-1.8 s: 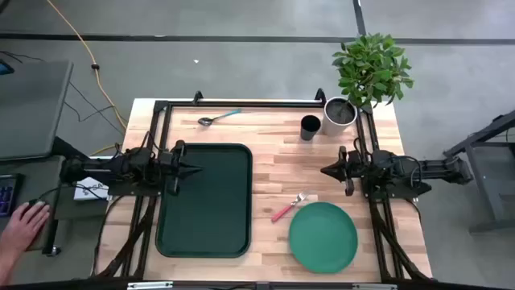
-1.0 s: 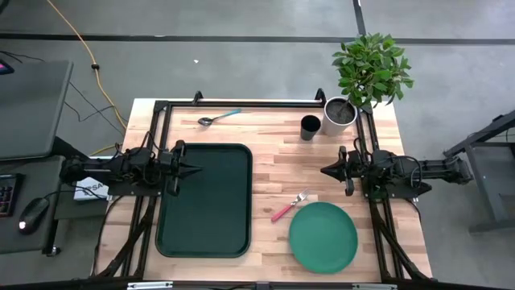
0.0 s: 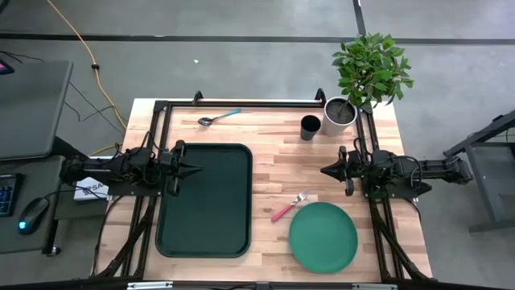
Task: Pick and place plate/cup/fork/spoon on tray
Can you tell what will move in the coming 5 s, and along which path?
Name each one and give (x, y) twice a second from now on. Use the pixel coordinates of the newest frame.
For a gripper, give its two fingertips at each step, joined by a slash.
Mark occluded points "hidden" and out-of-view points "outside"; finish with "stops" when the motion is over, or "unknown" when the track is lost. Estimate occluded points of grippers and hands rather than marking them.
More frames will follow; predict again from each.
robot's left gripper: (202, 169)/(202, 169) (202, 169)/(202, 169) (202, 169)/(202, 169) (202, 169)/(202, 169) (202, 169)/(202, 169) (202, 169)/(202, 169) (202, 169)/(202, 169) (202, 169)/(202, 169) (202, 169)/(202, 169) (187, 158)/(187, 158) (205, 137)/(205, 140)

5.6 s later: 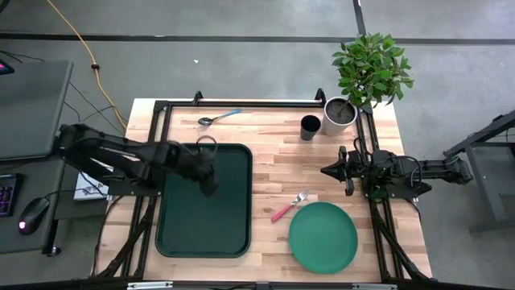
dark green tray: (204, 200) (204, 200) (204, 200) (206, 200) (208, 200) (210, 199) (218, 211) (237, 179) (246, 162) (238, 169) (239, 170)
robot's left gripper: (215, 179)/(215, 180) (208, 197)/(208, 197) (199, 204)/(199, 204) (200, 204)/(200, 204) (203, 203)/(203, 203) (205, 203)/(205, 203) (216, 193)/(216, 193) (212, 151)/(212, 151) stops
robot's right gripper: (321, 171)/(321, 171) (322, 165)/(322, 165) (330, 143)/(330, 143) (280, 179)/(281, 178) (255, 185)/(262, 185) (246, 186)/(251, 185) (252, 185)/(252, 185) (278, 171)/(278, 171) (284, 172)/(284, 172) (274, 178)/(274, 179) (273, 179)/(276, 182)

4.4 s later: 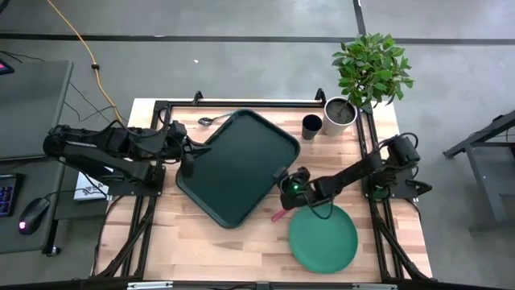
robot's left gripper: (211, 148)/(211, 148) (212, 147)/(212, 147) (212, 148)/(212, 148) (214, 151)/(214, 151) (219, 191)/(219, 191) (213, 206)/(213, 206) (210, 199)/(210, 199) (205, 186)/(205, 186) (202, 173)/(202, 173) (203, 159)/(203, 159) (209, 166)/(209, 166)
robot's right gripper: (273, 178)/(273, 178) (274, 179)/(276, 181) (278, 186)/(286, 189) (279, 155)/(280, 155) (286, 164)/(286, 164) (288, 162)/(288, 162) (291, 173)/(291, 173) (287, 189)/(287, 189) (278, 198)/(278, 198) (273, 200)/(273, 200) (303, 170)/(303, 170)

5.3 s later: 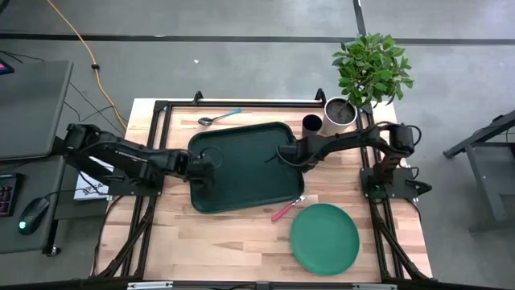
round green plate: (324, 238) (324, 238) (324, 238) (324, 238) (324, 238) (324, 238) (324, 238) (325, 240) (315, 238) (285, 212) (264, 188)
robot's left gripper: (207, 179)/(207, 179) (207, 186)/(207, 186) (205, 181)/(205, 181) (206, 177)/(206, 177) (220, 182)/(220, 182) (230, 178)/(230, 178) (230, 178)/(230, 178) (231, 177)/(231, 177) (232, 170)/(232, 170) (228, 155)/(228, 155) (228, 148)/(228, 150)
robot's right gripper: (305, 166)/(305, 166) (301, 170)/(301, 170) (300, 180)/(300, 180) (301, 181)/(301, 181) (313, 178)/(313, 178) (335, 213)/(341, 208) (341, 220)/(347, 215) (344, 219)/(346, 217) (343, 226)/(343, 226) (313, 203)/(313, 203) (294, 175)/(294, 175)

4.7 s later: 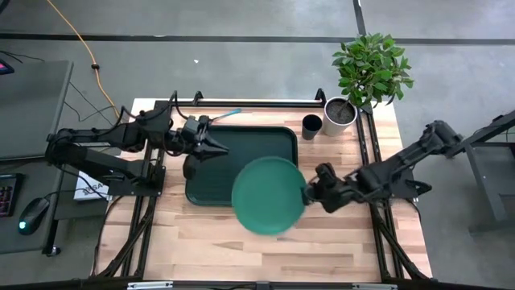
round green plate: (269, 196) (261, 183) (253, 170) (246, 161) stops
black cup: (311, 127) (311, 127) (311, 127) (311, 127) (311, 127) (311, 127) (311, 127) (311, 127) (311, 127) (305, 122) (296, 121)
robot's left gripper: (228, 150)/(228, 151) (228, 145)/(228, 149) (230, 148)/(232, 157) (231, 148)/(234, 156) (231, 146)/(234, 154) (233, 146)/(235, 154) (234, 143)/(237, 150) (234, 144)/(236, 151) (230, 140)/(230, 147) (229, 134)/(230, 140) (229, 133)/(230, 140)
robot's right gripper: (302, 189)/(302, 189) (287, 169)/(287, 169) (274, 167)/(274, 167) (272, 169)/(273, 169) (270, 168)/(275, 169) (291, 160)/(297, 158) (322, 135)/(328, 137) (319, 124)/(324, 129) (314, 130)/(319, 135) (316, 126)/(316, 127) (304, 111)/(304, 111)

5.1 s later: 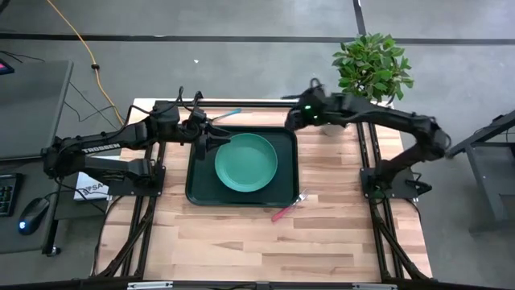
black cup: (295, 122) (287, 131) (280, 141) stops
robot's right gripper: (304, 117)/(304, 117) (292, 145)/(292, 145) (286, 144)/(286, 144) (288, 134)/(288, 134) (289, 134)/(289, 134) (288, 135)/(290, 135) (287, 133)/(295, 132) (293, 132)/(302, 129) (322, 196)/(328, 191) (307, 190)/(313, 188) (304, 194)/(310, 191)

